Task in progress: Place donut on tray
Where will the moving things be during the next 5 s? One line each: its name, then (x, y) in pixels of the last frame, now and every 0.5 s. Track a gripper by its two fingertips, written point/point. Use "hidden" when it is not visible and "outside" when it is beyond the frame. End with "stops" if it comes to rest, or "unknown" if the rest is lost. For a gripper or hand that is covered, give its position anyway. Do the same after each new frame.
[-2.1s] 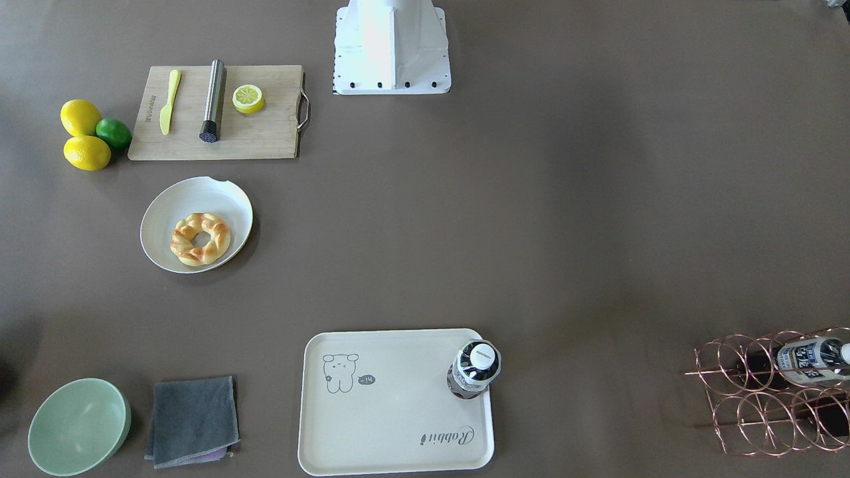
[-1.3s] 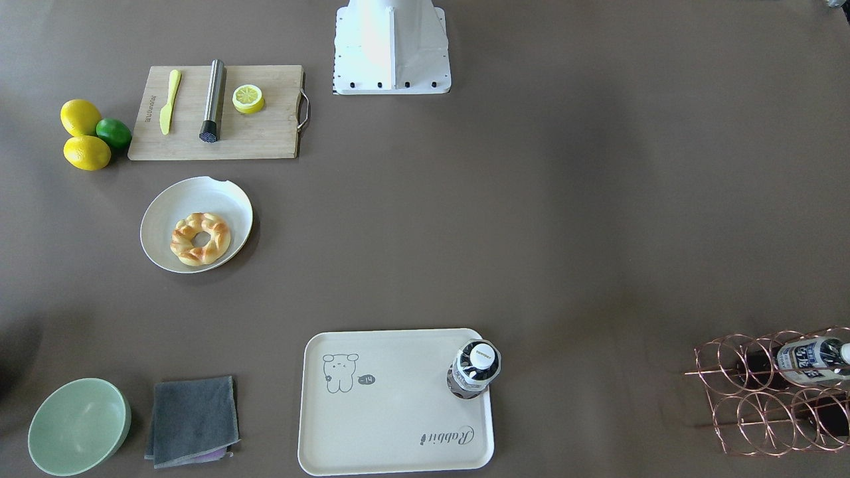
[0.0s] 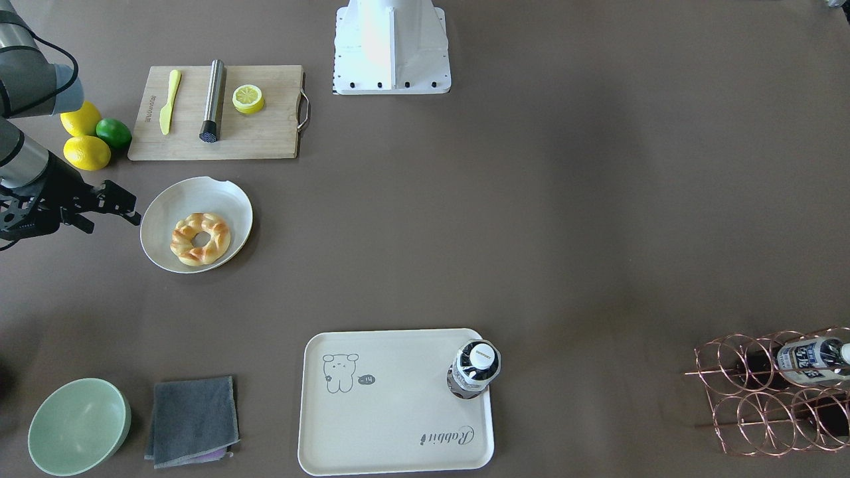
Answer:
white plate: (197, 226) (197, 226) (197, 224) (197, 223) (194, 224) (186, 231) (203, 271) (265, 348) (330, 387) (372, 409) (379, 409)
golden twisted donut: (201, 239) (201, 239) (201, 238) (202, 236) (201, 237) (192, 246) (208, 287) (266, 364) (329, 403) (370, 425) (376, 425)
black robot gripper: (133, 206)/(138, 220) (164, 206)/(168, 220) (161, 211)/(164, 222) (155, 216)/(158, 223) (148, 221)/(149, 225) (135, 226)/(136, 230) (150, 259)/(150, 264) (214, 325)/(213, 330) (287, 354)/(286, 358) (332, 369)/(330, 374) (340, 371)/(338, 372)

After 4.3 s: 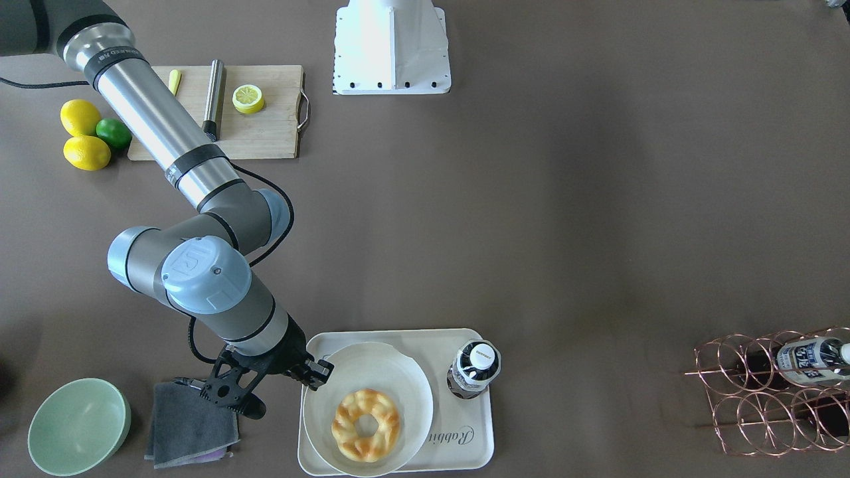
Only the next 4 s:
black robot gripper: (328, 370)/(327, 374) (337, 368)/(335, 373) (344, 377)/(341, 370) (265, 328)/(263, 330) (173, 270)/(173, 285) outside outside outside outside

